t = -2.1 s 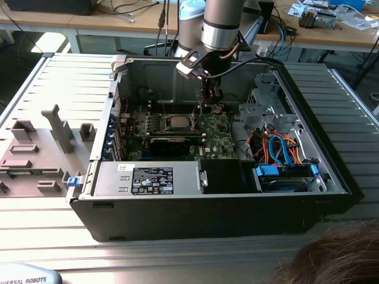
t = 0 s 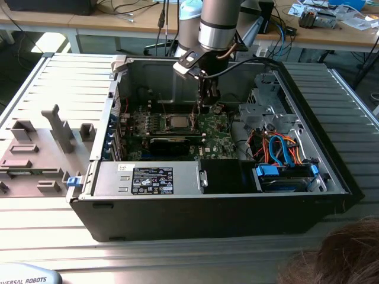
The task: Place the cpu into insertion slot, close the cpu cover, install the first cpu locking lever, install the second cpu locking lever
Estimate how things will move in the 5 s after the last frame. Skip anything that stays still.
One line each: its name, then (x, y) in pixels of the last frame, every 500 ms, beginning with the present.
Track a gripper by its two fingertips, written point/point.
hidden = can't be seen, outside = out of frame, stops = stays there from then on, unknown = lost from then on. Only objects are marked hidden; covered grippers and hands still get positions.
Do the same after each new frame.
metal CPU socket cover: (194, 115) (194, 115) (193, 115) (193, 115) (191, 116) (183, 119) (179, 121) stops

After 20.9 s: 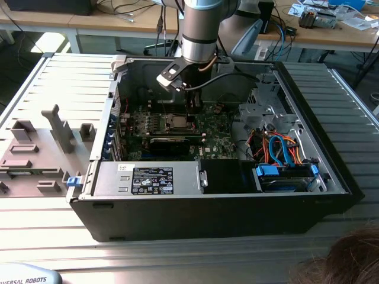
gripper: (190, 121)/(190, 121) (190, 121)/(190, 121) (190, 122)/(190, 122) (185, 122)/(185, 122) (179, 122)/(179, 122) (175, 122)/(175, 122) (174, 123)/(174, 123) (174, 124)/(174, 124) (174, 124)/(174, 124) (180, 123)/(180, 123) (183, 121)/(183, 121)

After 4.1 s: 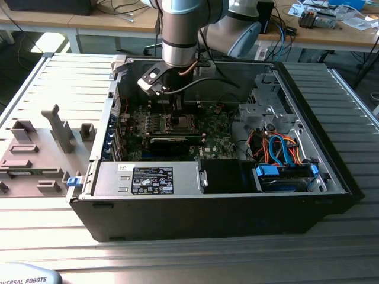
gripper: (175, 124)/(175, 124) (182, 123)/(182, 123) (183, 119)/(183, 119) (184, 114)/(184, 114) (184, 110)/(184, 110) (184, 107)/(184, 107) (184, 107)/(184, 107) (184, 107)/(184, 107) (184, 106)/(184, 106) stops

